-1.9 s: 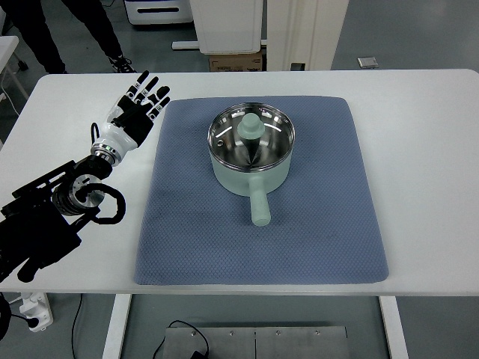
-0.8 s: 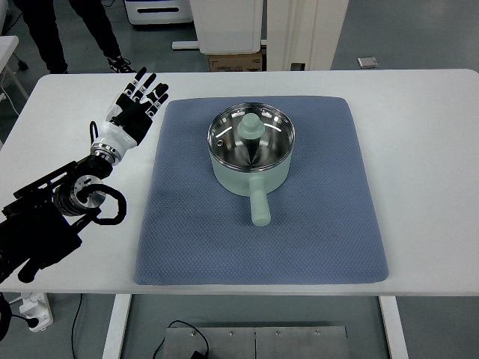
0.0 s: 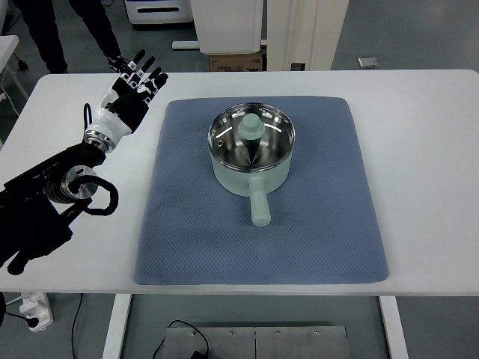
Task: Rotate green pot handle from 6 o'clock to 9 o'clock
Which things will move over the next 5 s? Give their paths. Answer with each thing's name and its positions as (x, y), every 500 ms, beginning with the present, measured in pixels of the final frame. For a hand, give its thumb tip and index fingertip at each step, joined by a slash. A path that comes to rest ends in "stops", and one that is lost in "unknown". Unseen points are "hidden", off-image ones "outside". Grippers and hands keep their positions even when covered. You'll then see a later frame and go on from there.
black and white robot hand: (165, 76)/(143, 51) (170, 41)/(149, 2) (198, 40)/(183, 0) (229, 73)/(231, 0) (245, 146)/(287, 46) (249, 221)/(328, 148) (252, 243)/(343, 199) (252, 238)/(339, 209) (227, 245)/(309, 232) (209, 245)/(289, 239) (212, 241)/(290, 238)

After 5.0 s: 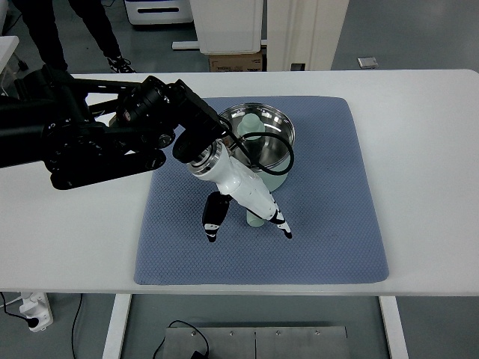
green pot with lid: (251, 154) (248, 155) (242, 153) (238, 152) (233, 149) (229, 144) stops
black and white robot hand: (213, 241)/(290, 238) (193, 238)/(268, 239) (164, 230)/(239, 229) (148, 220)/(222, 218) (135, 207)/(207, 203) (124, 191)/(192, 183) (123, 193)/(190, 181) (142, 191)/(202, 177) (166, 126)/(194, 103) (189, 62)/(187, 28) (190, 51)/(171, 15)

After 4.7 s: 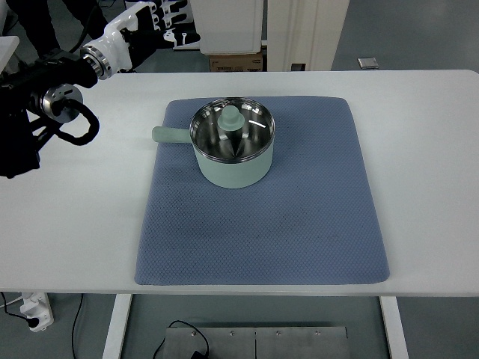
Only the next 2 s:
black and white robot hand: (198, 37)/(184, 0) (184, 60)/(163, 25) (170, 82)/(142, 50) (173, 82)/(143, 53) (183, 87)/(153, 59)

